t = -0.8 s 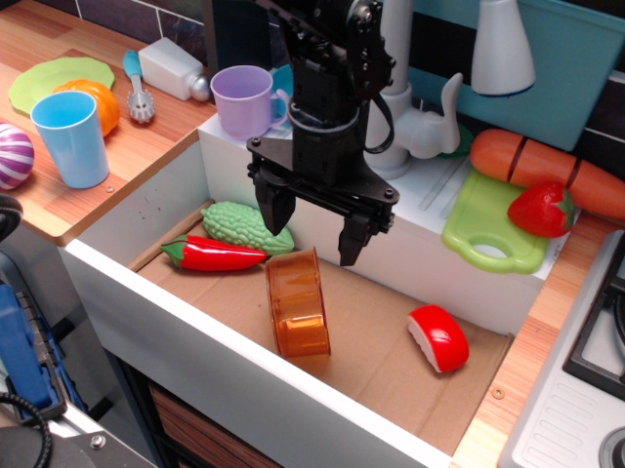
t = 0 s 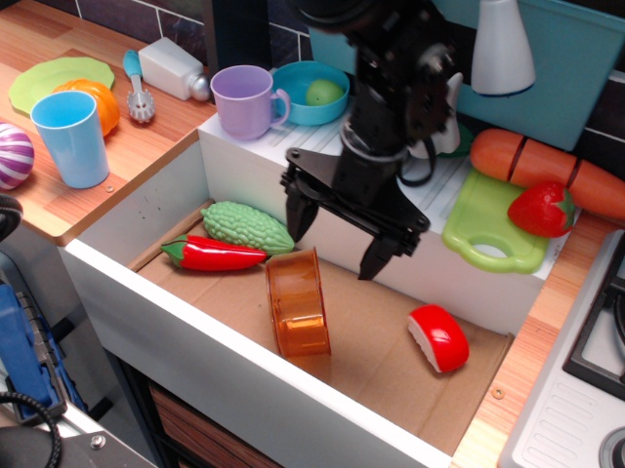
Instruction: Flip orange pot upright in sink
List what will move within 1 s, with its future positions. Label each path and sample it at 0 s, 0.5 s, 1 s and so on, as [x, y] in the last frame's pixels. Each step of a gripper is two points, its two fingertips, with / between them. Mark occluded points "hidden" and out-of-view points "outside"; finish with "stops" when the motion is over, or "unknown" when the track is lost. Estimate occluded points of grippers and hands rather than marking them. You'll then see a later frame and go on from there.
black robot gripper: [293, 243]/[363, 279] [291, 260]/[352, 305] [270, 269]/[326, 316]

